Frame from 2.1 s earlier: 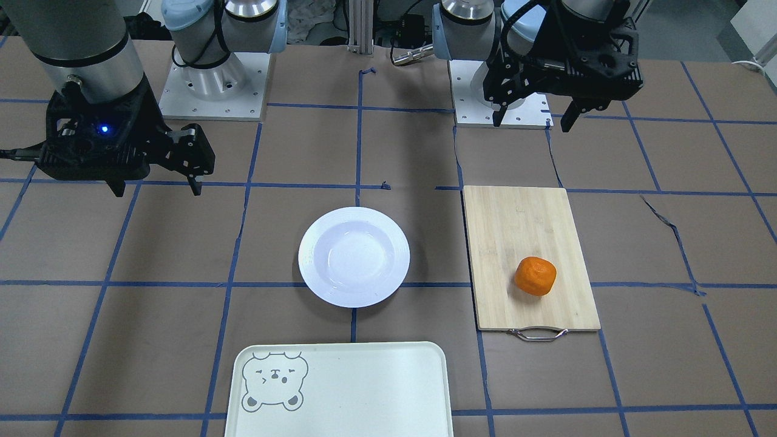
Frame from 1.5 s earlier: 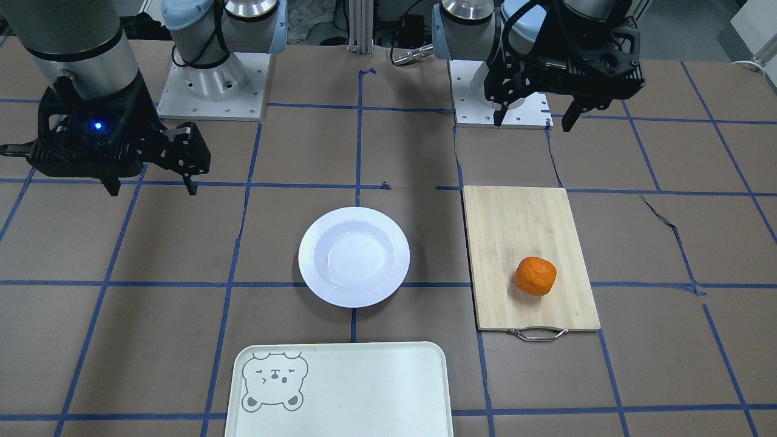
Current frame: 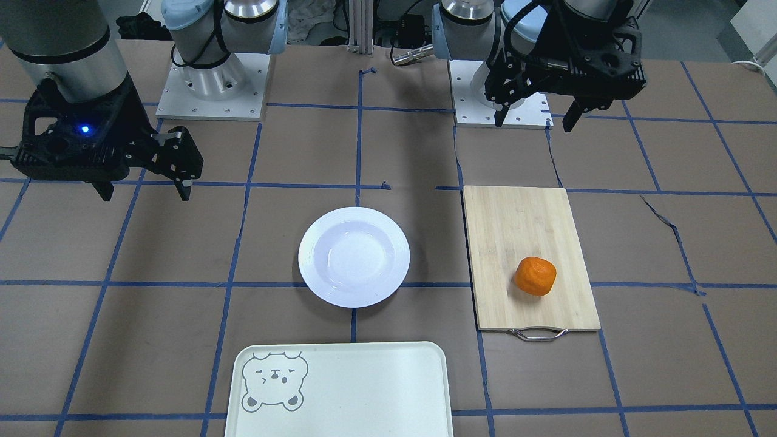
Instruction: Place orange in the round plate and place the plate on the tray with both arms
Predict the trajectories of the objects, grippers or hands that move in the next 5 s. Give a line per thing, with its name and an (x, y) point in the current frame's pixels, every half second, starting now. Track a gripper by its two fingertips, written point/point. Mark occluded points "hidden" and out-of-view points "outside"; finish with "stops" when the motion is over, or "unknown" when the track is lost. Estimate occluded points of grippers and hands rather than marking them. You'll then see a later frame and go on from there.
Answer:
orange: (535, 276) (535, 276) (535, 276) (535, 276) (535, 276) (535, 276) (499, 269) (442, 257) (379, 239) (354, 233) (354, 233)
robot's left gripper: (562, 128)/(500, 123) (563, 131)/(501, 126) (572, 174)/(517, 173) (574, 245)/(525, 240) (565, 274)/(520, 262) (557, 280)/(517, 266) (539, 276)/(506, 265) (451, 250)/(417, 247) (379, 223)/(346, 224) (370, 228)/(338, 229) (375, 238)/(332, 238)

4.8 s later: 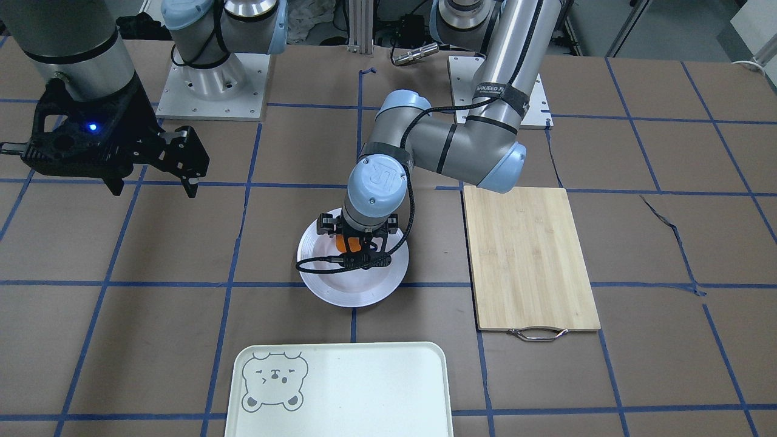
orange: (354, 233) (354, 233) (354, 233) (354, 233) (354, 233) (354, 233) (354, 233) (355, 240) (356, 248) (349, 298) (341, 353)
round white plate: (353, 256) (353, 256) (353, 256) (353, 256) (353, 256) (353, 256) (353, 256) (353, 263) (353, 271) (345, 316) (336, 367)
robot's left gripper: (374, 232)/(333, 232) (391, 246)/(345, 248) (452, 221)/(399, 220) (494, 159)/(435, 153) (511, 158)/(452, 153) (533, 156)/(474, 152) (537, 148)/(479, 144) stops
robot's right gripper: (192, 193)/(124, 191) (194, 208)/(128, 208) (252, 252)/(203, 257) (297, 254)/(260, 261) (320, 252)/(285, 261) (329, 252)/(296, 257) (336, 251)/(307, 255) (328, 255)/(318, 255) (324, 261)/(321, 261) (312, 289)/(309, 289) (298, 367)/(295, 366)

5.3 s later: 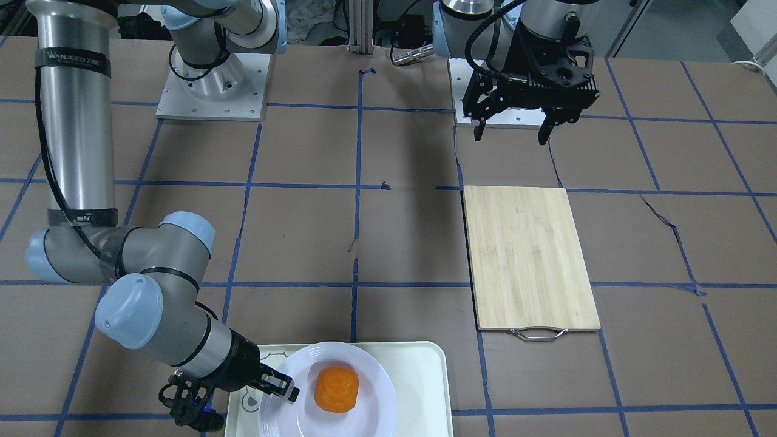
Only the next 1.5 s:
orange: (336, 388) (333, 395) (330, 401) (328, 404)
round white plate: (330, 399) (327, 406) (324, 412) (323, 415)
robot's right gripper: (296, 396)/(293, 395) (288, 410)/(279, 406) (240, 425)/(208, 408) (214, 323)/(165, 311)

